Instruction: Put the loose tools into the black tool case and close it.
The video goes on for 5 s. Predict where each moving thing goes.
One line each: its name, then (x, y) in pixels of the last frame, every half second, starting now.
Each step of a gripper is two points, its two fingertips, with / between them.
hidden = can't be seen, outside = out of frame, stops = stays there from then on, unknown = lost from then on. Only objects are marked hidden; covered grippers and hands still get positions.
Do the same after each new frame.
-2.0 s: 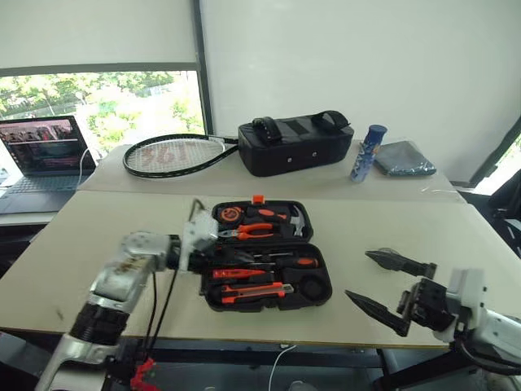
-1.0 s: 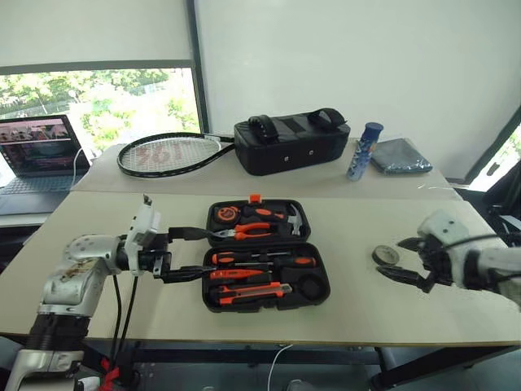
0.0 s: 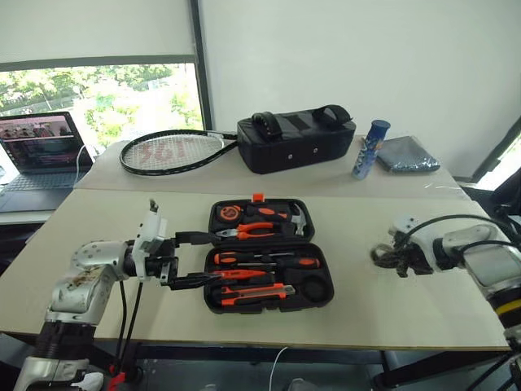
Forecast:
black tape roll: (383, 255) (349, 257) (332, 272) (315, 287) (317, 288) (317, 288) (316, 316) (314, 318) (315, 319) (315, 317) (313, 310)
black tool case with orange latch: (267, 257) (267, 257) (267, 257) (267, 257) (267, 257) (267, 257) (268, 273) (265, 275) (265, 275) (266, 270) (267, 257)
left gripper: (221, 239)/(223, 276) (223, 242)/(225, 280) (222, 244)/(224, 282) (220, 247)/(223, 284) (211, 251)/(213, 274) (208, 261)/(208, 266) (206, 270)/(206, 277) (186, 256)/(194, 263) (214, 249)/(216, 256) (225, 242)/(224, 248) (219, 230)/(219, 235)
right gripper: (381, 254)/(374, 263) (346, 253)/(340, 267) (326, 262)/(322, 283) (305, 270)/(304, 298) (321, 262)/(320, 279) (329, 266)/(330, 273) (332, 291)/(333, 298) (349, 274)/(338, 288) (328, 254)/(324, 263) (318, 242)/(318, 248) (324, 233)/(323, 240)

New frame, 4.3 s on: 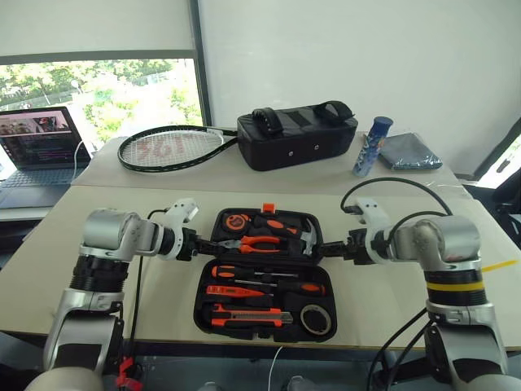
black tape roll: (316, 320) (314, 313) (312, 306) (310, 304) (309, 320) (306, 329) (302, 329) hidden hidden hidden hidden
black tool case with orange latch: (265, 275) (266, 262) (267, 250) (267, 244) (265, 266) (261, 284) (253, 293) (246, 298) (248, 299) (263, 276) (271, 264)
left gripper: (227, 247)/(226, 253) (221, 235)/(221, 240) (215, 222)/(215, 228) (209, 216)/(210, 222) (204, 236)/(205, 242) (197, 247)/(206, 265) (186, 252)/(199, 287) (162, 264)/(176, 288) (186, 277)/(185, 285) (200, 268)/(200, 275) (208, 257)/(208, 263)
right gripper: (316, 246)/(316, 252) (322, 237)/(321, 243) (328, 228)/(326, 234) (333, 225)/(330, 232) (333, 249)/(329, 256) (333, 263)/(326, 282) (339, 273)/(331, 310) (352, 292)/(348, 318) (325, 323)/(324, 327) (327, 275)/(327, 279) (336, 273)/(336, 277)

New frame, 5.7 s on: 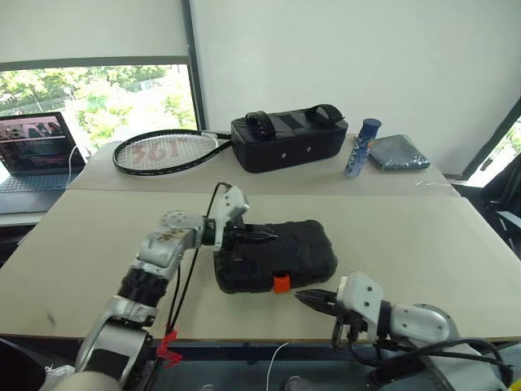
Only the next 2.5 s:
left gripper: (276, 233)/(278, 237) (277, 239)/(279, 244) (276, 236)/(278, 241) (274, 238)/(276, 242) (272, 238)/(274, 242) (264, 237)/(266, 241)
right gripper: (295, 292)/(295, 296) (282, 287)/(282, 290) (274, 283)/(274, 287) (279, 281)/(279, 284) (285, 279)/(285, 283) (302, 281)/(302, 284)

